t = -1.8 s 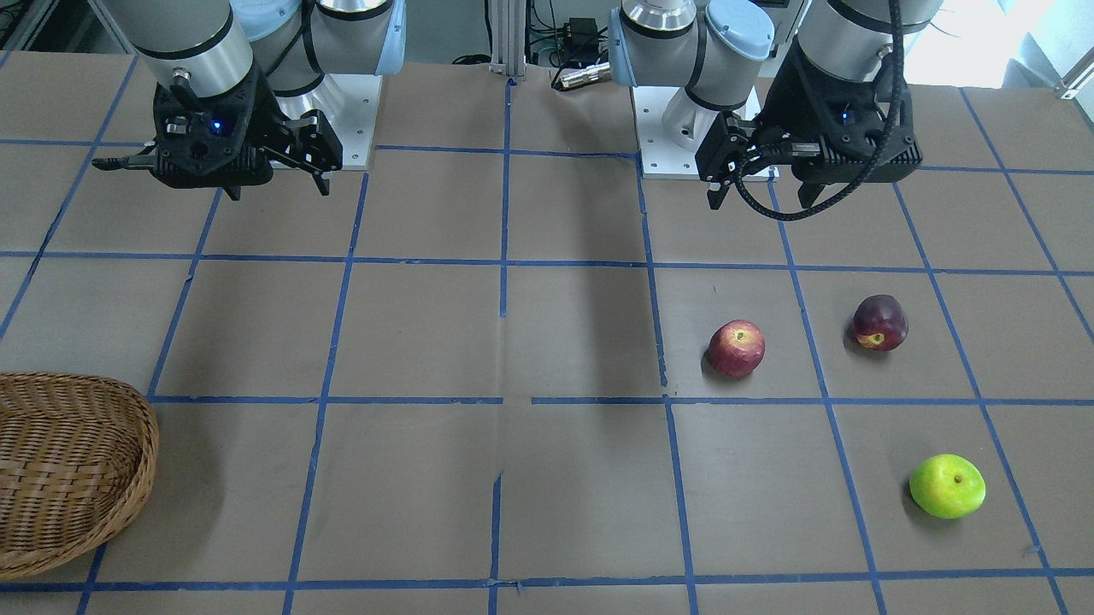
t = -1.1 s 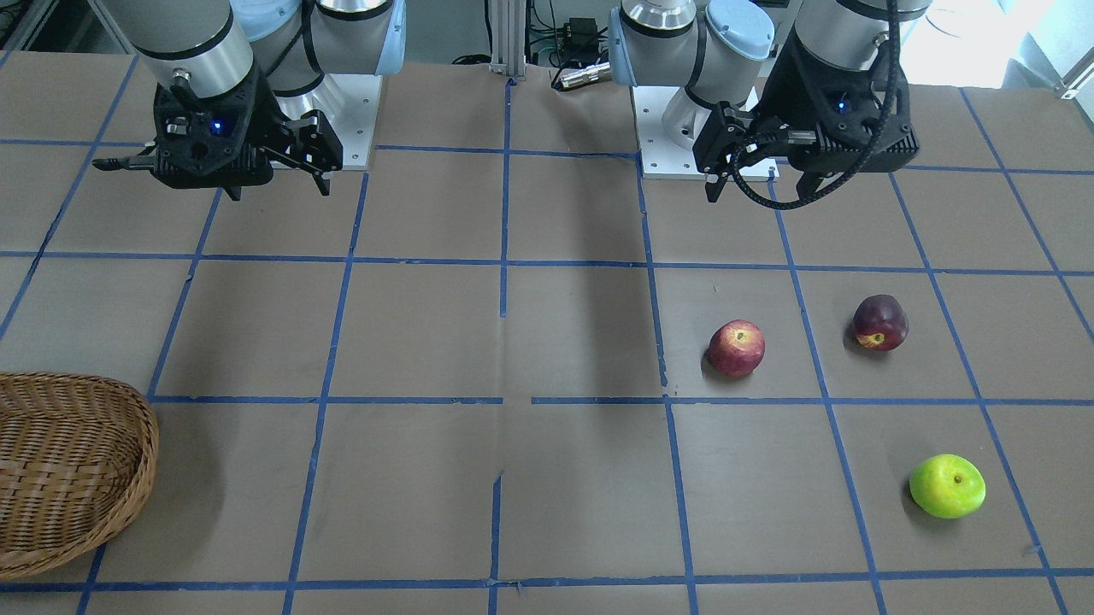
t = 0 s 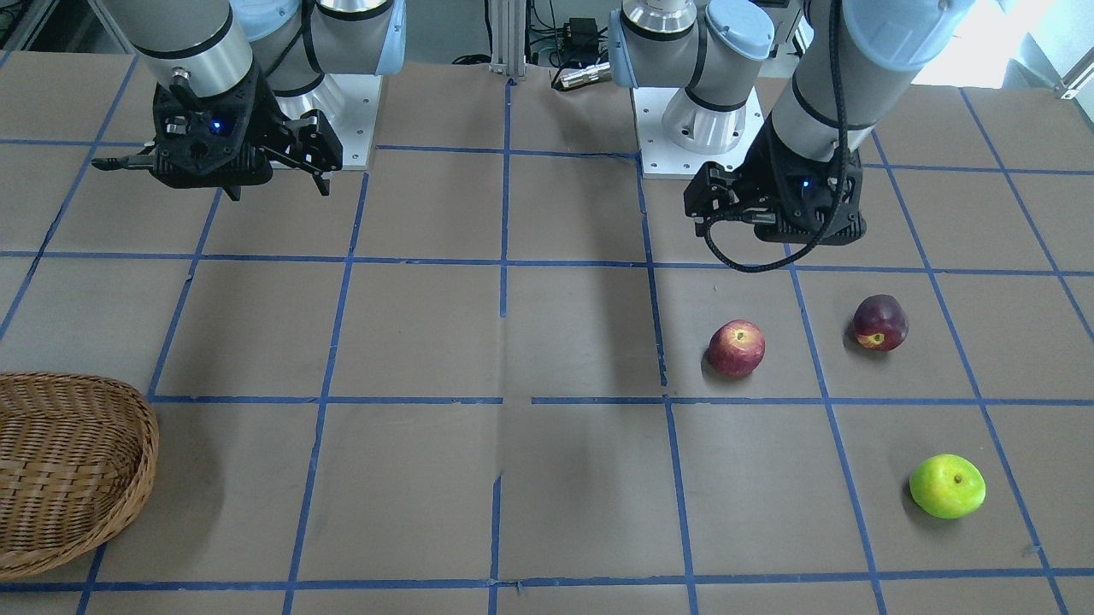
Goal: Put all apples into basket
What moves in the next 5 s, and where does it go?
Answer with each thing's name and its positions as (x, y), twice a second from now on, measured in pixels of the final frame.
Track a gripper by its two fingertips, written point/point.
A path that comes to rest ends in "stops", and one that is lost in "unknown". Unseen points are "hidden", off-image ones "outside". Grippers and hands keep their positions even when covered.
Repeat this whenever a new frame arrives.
red apple: (737, 349) (737, 349) (737, 349) (737, 349) (737, 349) (728, 351) (714, 356) (647, 372) (562, 392) (502, 408) (499, 412)
robot's left gripper: (777, 235)/(703, 231) (803, 286)/(736, 284) (782, 315)/(721, 313) (776, 327)/(717, 325) (765, 339)/(708, 337) (759, 350)/(704, 349) (748, 351)/(703, 353) (645, 373)/(597, 378) (546, 392)/(498, 402) (532, 394)/(475, 406) (615, 418)/(546, 423)
robot's right gripper: (324, 191)/(243, 195) (324, 191)/(242, 195) (324, 191)/(243, 195) (324, 191)/(243, 195) (324, 191)/(243, 196) (324, 191)/(243, 196) (322, 196)/(240, 200) (320, 202)/(237, 205) (312, 210)/(230, 212) (298, 226)/(217, 226) (312, 268)/(236, 268)

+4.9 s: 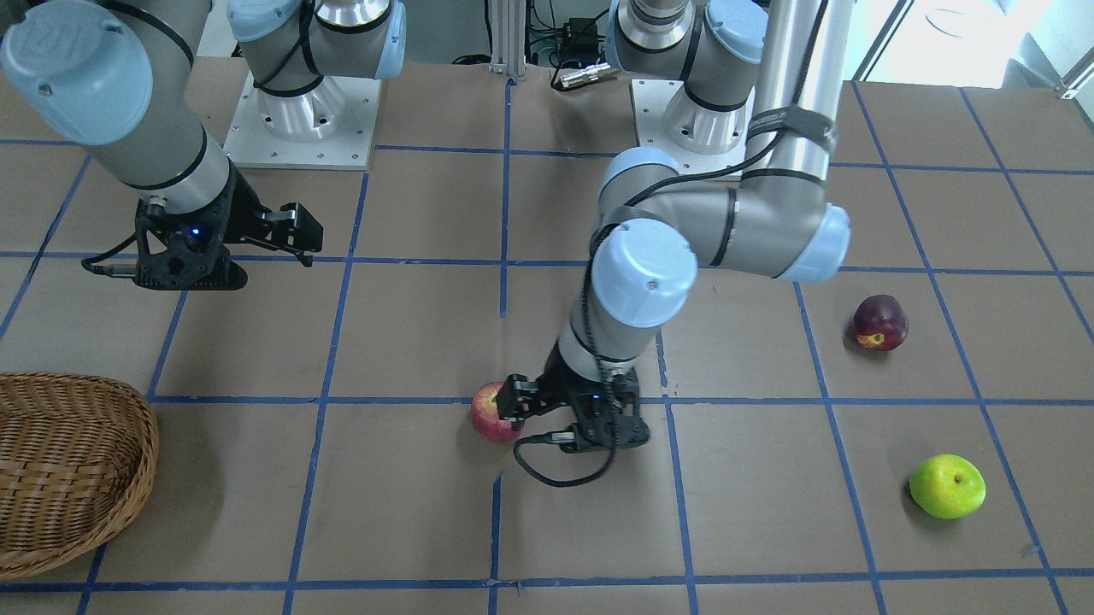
red apple: (499, 412) (499, 412) (499, 412) (499, 412) (499, 412) (500, 415) (456, 417) (303, 413) (150, 408) (43, 405) hidden
dark purple apple: (879, 323) (879, 323) (879, 323) (879, 323) (879, 323) (881, 325) (851, 334) (738, 355) (624, 376) (536, 393) (506, 401)
robot's left gripper: (578, 415)/(512, 421) (821, 383)/(749, 376) (936, 308)/(874, 289) (936, 302)/(884, 279) (911, 315)/(860, 293) (906, 331)/(857, 310) (909, 332)/(865, 319) (806, 342)/(761, 337) (661, 369)/(615, 371) (548, 380)/(501, 385) (535, 389)/(479, 393)
robot's right gripper: (308, 260)/(231, 260) (360, 319)/(286, 318) (453, 367)/(383, 360) (505, 390)/(439, 380) (530, 407)/(467, 397) (530, 411)/(469, 401) (524, 412)/(475, 404) (457, 405)/(404, 392) (216, 383)/(153, 374) (43, 408)/outside outside

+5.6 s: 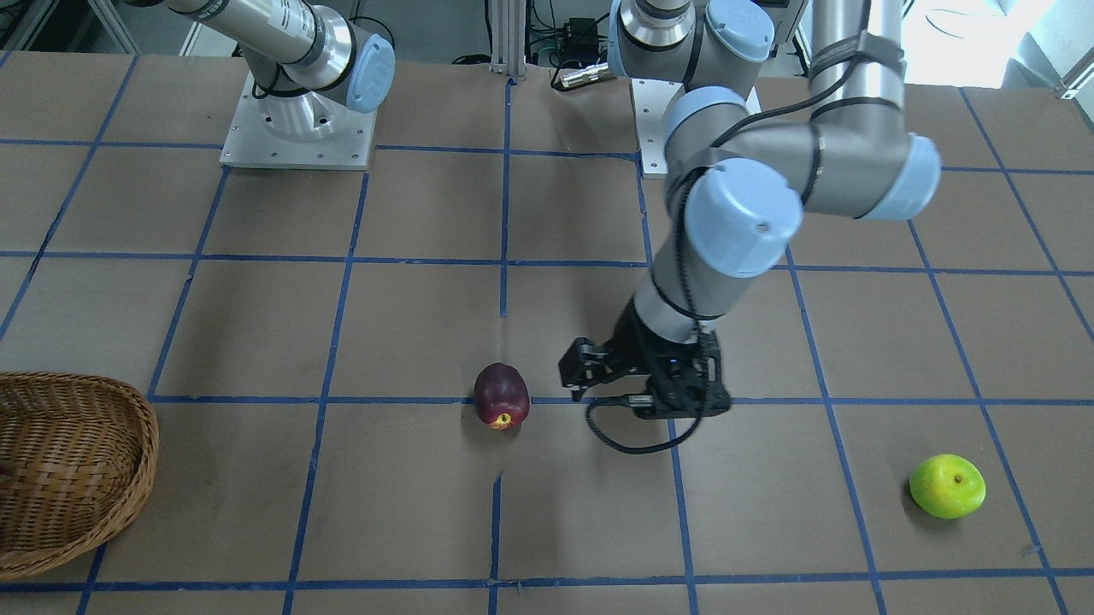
dark purple apple: (501, 396) (501, 396) (501, 396) (501, 396) (501, 396) (501, 396) (501, 396) (501, 396) (501, 398) (494, 397) (436, 392)
green apple: (947, 487) (947, 487) (947, 487) (947, 487) (947, 487) (946, 487) (945, 487) (944, 487) (944, 489) (927, 485) (849, 466)
robot's left gripper: (648, 392)/(579, 395) (898, 407)/(819, 402) (1012, 473)/(933, 467) (1007, 478)/(937, 473) (988, 484)/(920, 474) (990, 475)/(926, 466) (981, 482)/(919, 473) (977, 484)/(915, 475) (970, 484)/(910, 475) (971, 482)/(916, 471) (881, 463)/(825, 455)
robot's right gripper: outside outside outside (87, 385)/(4, 389) (286, 363)/(202, 370) (434, 375)/(357, 376) (503, 387)/(436, 385) (532, 395)/(468, 391) (536, 396)/(474, 391) (527, 398)/(473, 394) (477, 388)/(423, 380)

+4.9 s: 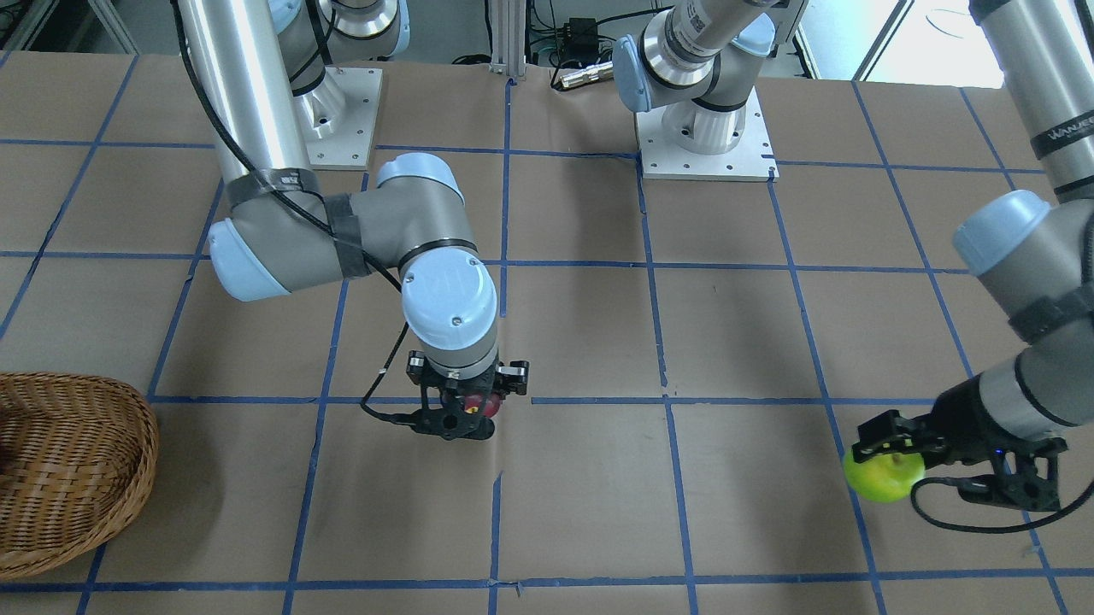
dark purple apple: (475, 389) (290, 399) (105, 409) (22, 419) (20, 430) stops
green apple: (884, 470) (720, 453) (557, 436) (484, 426) (485, 422) stops
robot's left gripper: (915, 464)/(860, 455) (712, 462)/(653, 460) (538, 431)/(481, 436) (518, 401)/(459, 405) (566, 392)/(493, 395) (740, 345)/(657, 342) (798, 276)/(715, 272) (800, 221)/(717, 220) (820, 200)/(734, 201) (814, 232)/(733, 232) (821, 238)/(738, 240)
robot's right gripper: (499, 392)/(446, 386) (332, 374)/(270, 361) (111, 389)/(41, 382) (43, 423)/outside (42, 448)/outside (39, 442)/outside (38, 432)/outside (120, 400)/(34, 394) (318, 388)/(243, 378) (438, 410)/(374, 389) (496, 419)/(434, 399)

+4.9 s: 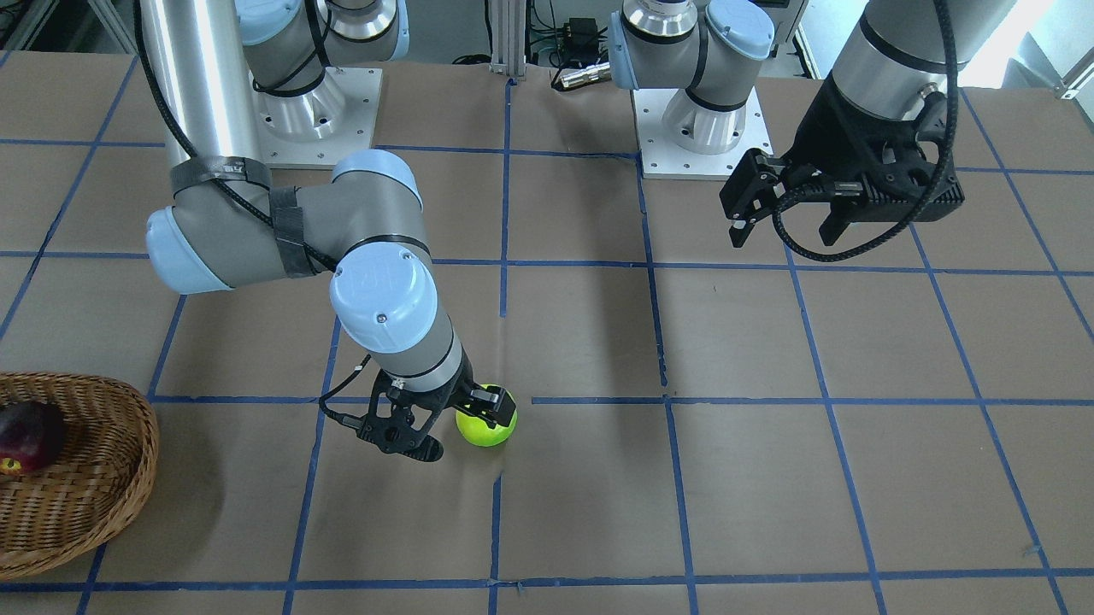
green apple: (485, 415) (487, 416) (489, 418) (452, 414) (316, 399) (189, 388) (136, 408) (83, 429) (69, 440) (78, 445) (85, 449)
robot's right gripper: (489, 420)/(428, 398) (508, 423)/(449, 403) (522, 426)/(464, 409) (519, 426)/(466, 410) (445, 410)/(387, 394) (219, 395)/(150, 385) (105, 415)/(31, 416) (105, 428)/(34, 430) (110, 437)/(34, 439) (106, 407)/(24, 409) (211, 340)/(126, 344)

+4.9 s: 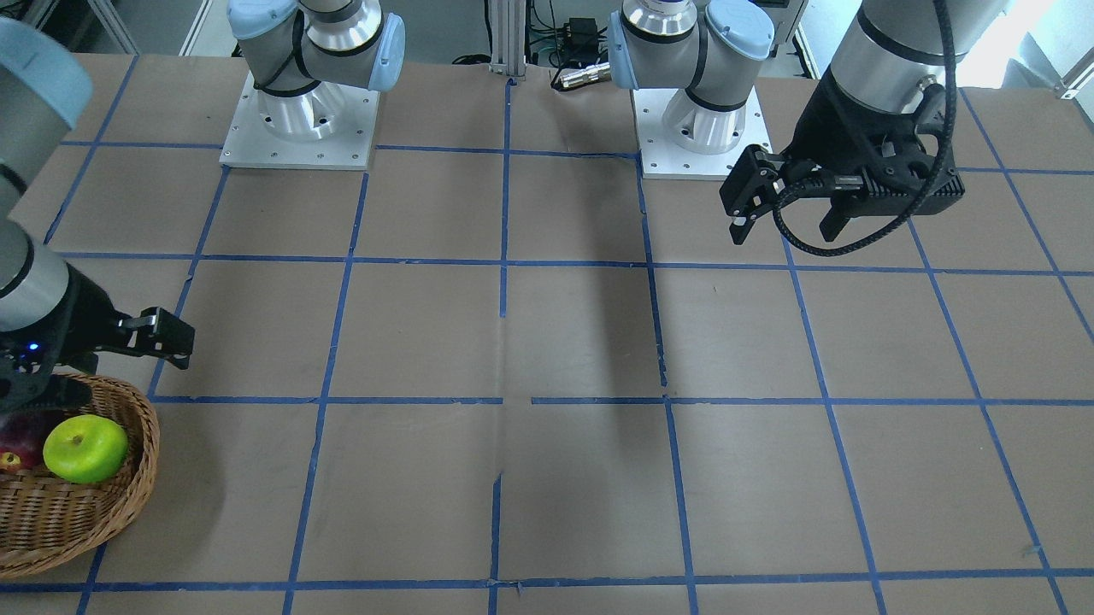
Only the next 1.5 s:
robot's right gripper: (186, 359)/(100, 363) (268, 258)/(181, 261) (283, 230)/(197, 229) (290, 219)/(203, 218)

